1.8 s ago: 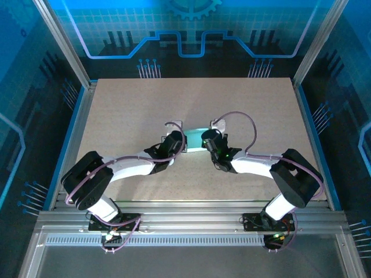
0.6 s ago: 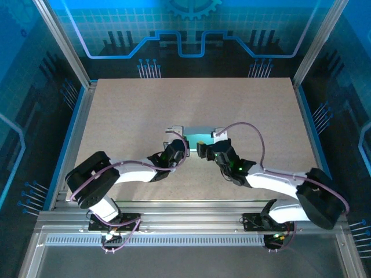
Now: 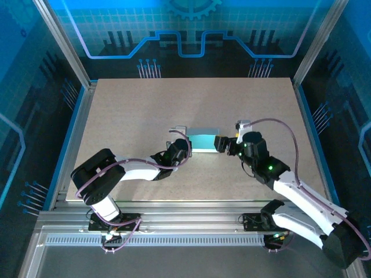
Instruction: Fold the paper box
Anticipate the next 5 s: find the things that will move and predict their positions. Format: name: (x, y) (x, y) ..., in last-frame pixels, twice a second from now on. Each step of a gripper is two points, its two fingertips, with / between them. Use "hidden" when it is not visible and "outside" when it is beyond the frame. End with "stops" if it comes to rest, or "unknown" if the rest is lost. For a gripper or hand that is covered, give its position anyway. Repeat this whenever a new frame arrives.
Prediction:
robot's left gripper: (185, 137)/(185, 137) (185, 137)/(185, 138) (184, 141)/(189, 142) (180, 143)/(197, 150) (177, 136)/(194, 145) (176, 127)/(192, 125) (181, 137)/(189, 135) (181, 145)/(187, 144) (183, 145)/(187, 144) (182, 145)/(189, 143) (178, 139)/(187, 136)
robot's right gripper: (218, 137)/(235, 135) (212, 128)/(225, 135) (210, 134)/(223, 142) (210, 134)/(223, 142) (210, 134)/(223, 143) (210, 134)/(223, 142) (210, 136)/(222, 144) (213, 141)/(225, 148) (214, 144)/(220, 147) (214, 142)/(220, 146) (208, 135)/(213, 137)

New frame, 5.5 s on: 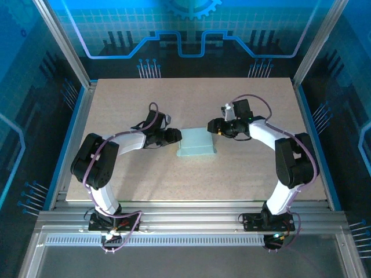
light blue paper box: (196, 142) (196, 142) (196, 142) (196, 142) (195, 142) (193, 142) (190, 142) (189, 141) (188, 140) stops
robot's left gripper: (174, 140)/(180, 138) (173, 141)/(179, 139) (171, 142)/(175, 141) (171, 139)/(178, 136) (177, 139)/(181, 137) (174, 139)/(178, 137) (173, 139)/(176, 137) (171, 137)/(173, 136) (171, 136)/(173, 135) stops
robot's right gripper: (207, 129)/(216, 132) (211, 133)/(219, 136) (209, 133)/(217, 136) (209, 133)/(217, 137) (209, 134)/(217, 138) (207, 133)/(215, 138) (202, 135)/(210, 141) (199, 133)/(205, 139) (199, 135)/(207, 142) (197, 134)/(204, 141) (196, 132)/(203, 139)

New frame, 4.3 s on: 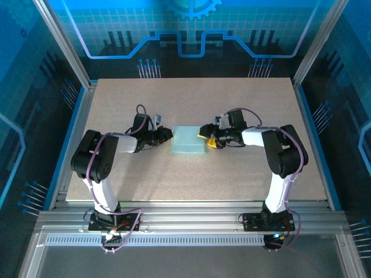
light blue paper box: (188, 140) (188, 139) (187, 138) (185, 137) (183, 136) (185, 132) (197, 123) (202, 117) (202, 122) (202, 125) (202, 127)
robot's left gripper: (171, 136)/(173, 135) (169, 135)/(170, 134) (169, 135)/(170, 134) (168, 135)/(170, 134) (166, 135)/(169, 133) (159, 138)/(168, 133) (152, 118)/(166, 121) (164, 113)/(176, 130) (177, 117)/(183, 132) (185, 124)/(189, 135) (186, 126)/(189, 134)
robot's right gripper: (198, 135)/(206, 142) (197, 132)/(202, 138) (198, 133)/(205, 141) (195, 132)/(201, 140) (196, 134)/(199, 138) (198, 132)/(201, 136) (211, 122)/(213, 127) (219, 116)/(221, 121) (219, 121)/(221, 126) (220, 125)/(221, 129) (220, 125)/(221, 130)

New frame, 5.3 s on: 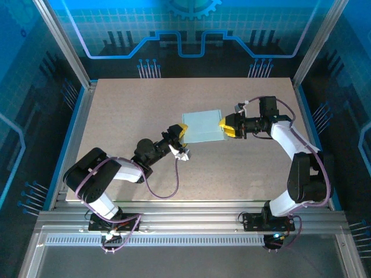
light blue paper box: (203, 127) (204, 126) (201, 136) (199, 143) (197, 151) (197, 152) (196, 151) (194, 151) (193, 152) stops
robot's left gripper: (187, 127)/(189, 133) (188, 128)/(190, 135) (186, 135)/(189, 143) (184, 145)/(185, 153) (183, 149)/(184, 157) stops
robot's right gripper: (220, 125)/(221, 130) (223, 119)/(226, 128) (233, 118)/(244, 118) (217, 140)/(225, 131) (216, 144)/(221, 137) (216, 144)/(220, 139) (216, 142)/(216, 142) (214, 141)/(214, 141) (215, 143)/(215, 143) stops

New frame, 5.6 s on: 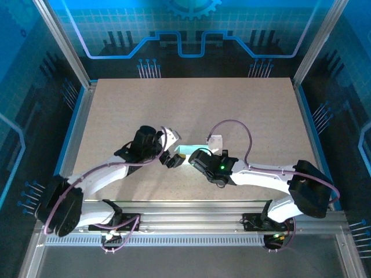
robot's left gripper: (173, 139)/(184, 156) (159, 141)/(174, 148) (166, 145)/(174, 150) (171, 147)/(176, 150) (176, 148)/(176, 148) (177, 144)/(177, 144) (177, 144)/(177, 144) (178, 142)/(178, 142) (177, 145)/(177, 145) stops
robot's right gripper: (215, 148)/(216, 148) (214, 148)/(214, 148) (214, 148)/(214, 148) (213, 147)/(213, 147) (213, 147)/(213, 147) (214, 147)/(214, 147) (213, 147)/(213, 147) (212, 147)/(213, 147) (212, 147)/(212, 147) (213, 147)/(213, 147) (203, 153)/(219, 151)

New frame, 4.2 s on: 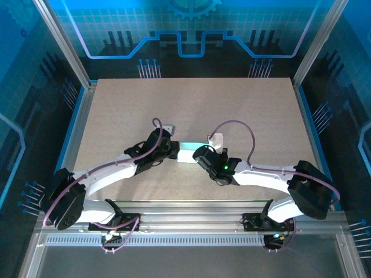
robot's left gripper: (177, 146)/(178, 146) (178, 145)/(178, 145) (180, 145)/(180, 145) (180, 145)/(181, 145) (178, 145)/(182, 146) (174, 148)/(185, 152) (173, 153)/(188, 164) (175, 151)/(188, 153) (177, 152)/(185, 150) stops
robot's right gripper: (212, 147)/(213, 147) (210, 148)/(218, 148) (205, 149)/(221, 147) (211, 145)/(223, 151) (211, 146)/(221, 152) stops

